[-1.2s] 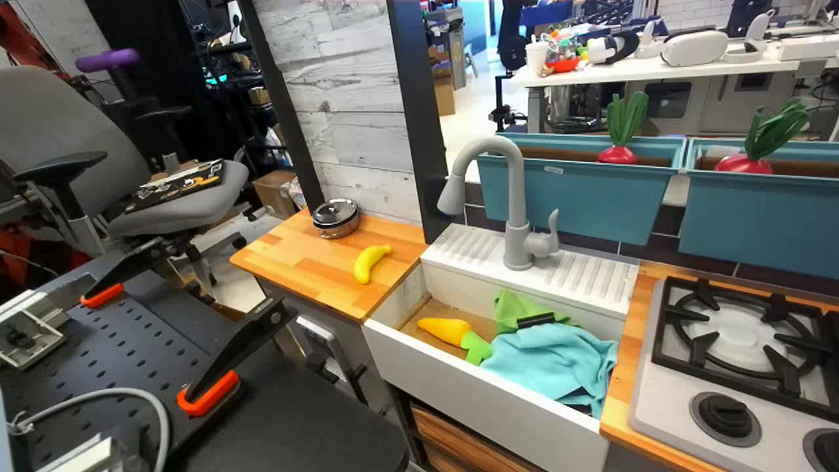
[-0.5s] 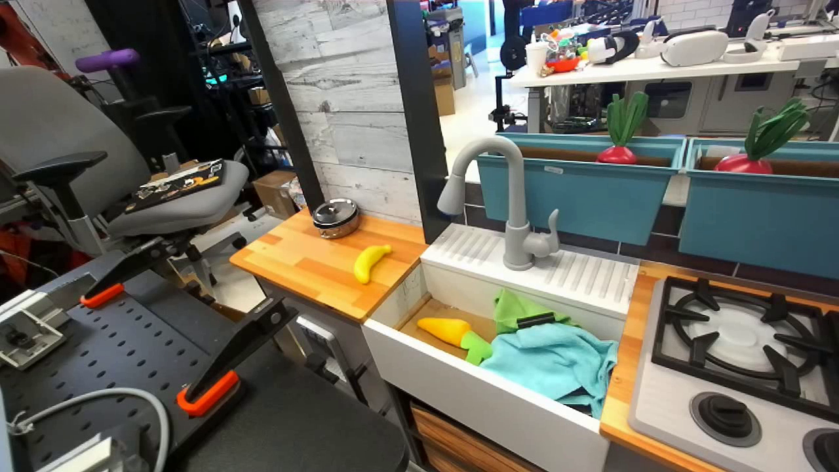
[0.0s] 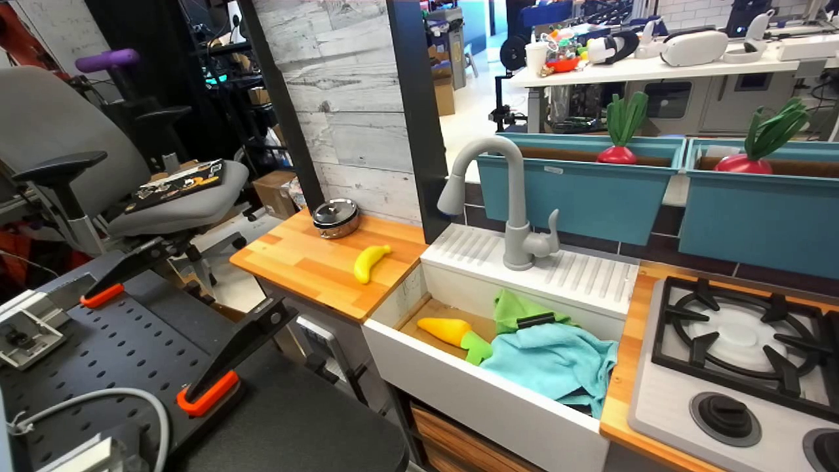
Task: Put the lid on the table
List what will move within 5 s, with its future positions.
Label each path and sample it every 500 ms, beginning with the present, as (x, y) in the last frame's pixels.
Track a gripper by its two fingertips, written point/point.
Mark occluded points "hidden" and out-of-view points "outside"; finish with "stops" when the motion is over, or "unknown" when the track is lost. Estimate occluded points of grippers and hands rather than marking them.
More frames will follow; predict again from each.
gripper: outside (221, 69)/(198, 67) (260, 130)/(234, 115) (293, 169)/(269, 150) (308, 184)/(287, 166) (313, 190)/(292, 174) (319, 196)/(299, 180) (331, 217)/(311, 202) (336, 215)/(316, 203) (339, 215)/(327, 208) (336, 212)/(331, 209)

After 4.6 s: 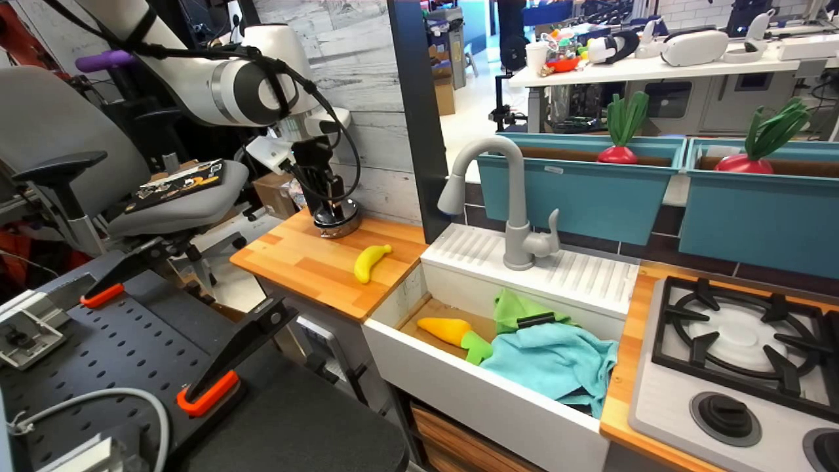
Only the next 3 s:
small steel pot lid: (334, 212) (334, 212) (320, 217) (306, 226) (294, 246) (289, 256) (290, 258)
gripper: (338, 214)/(328, 208) (335, 212)/(331, 209) (326, 214)/(322, 211) (306, 225)/(302, 223) (293, 247)/(287, 245) (290, 252)/(284, 250) (291, 260)/(280, 256)

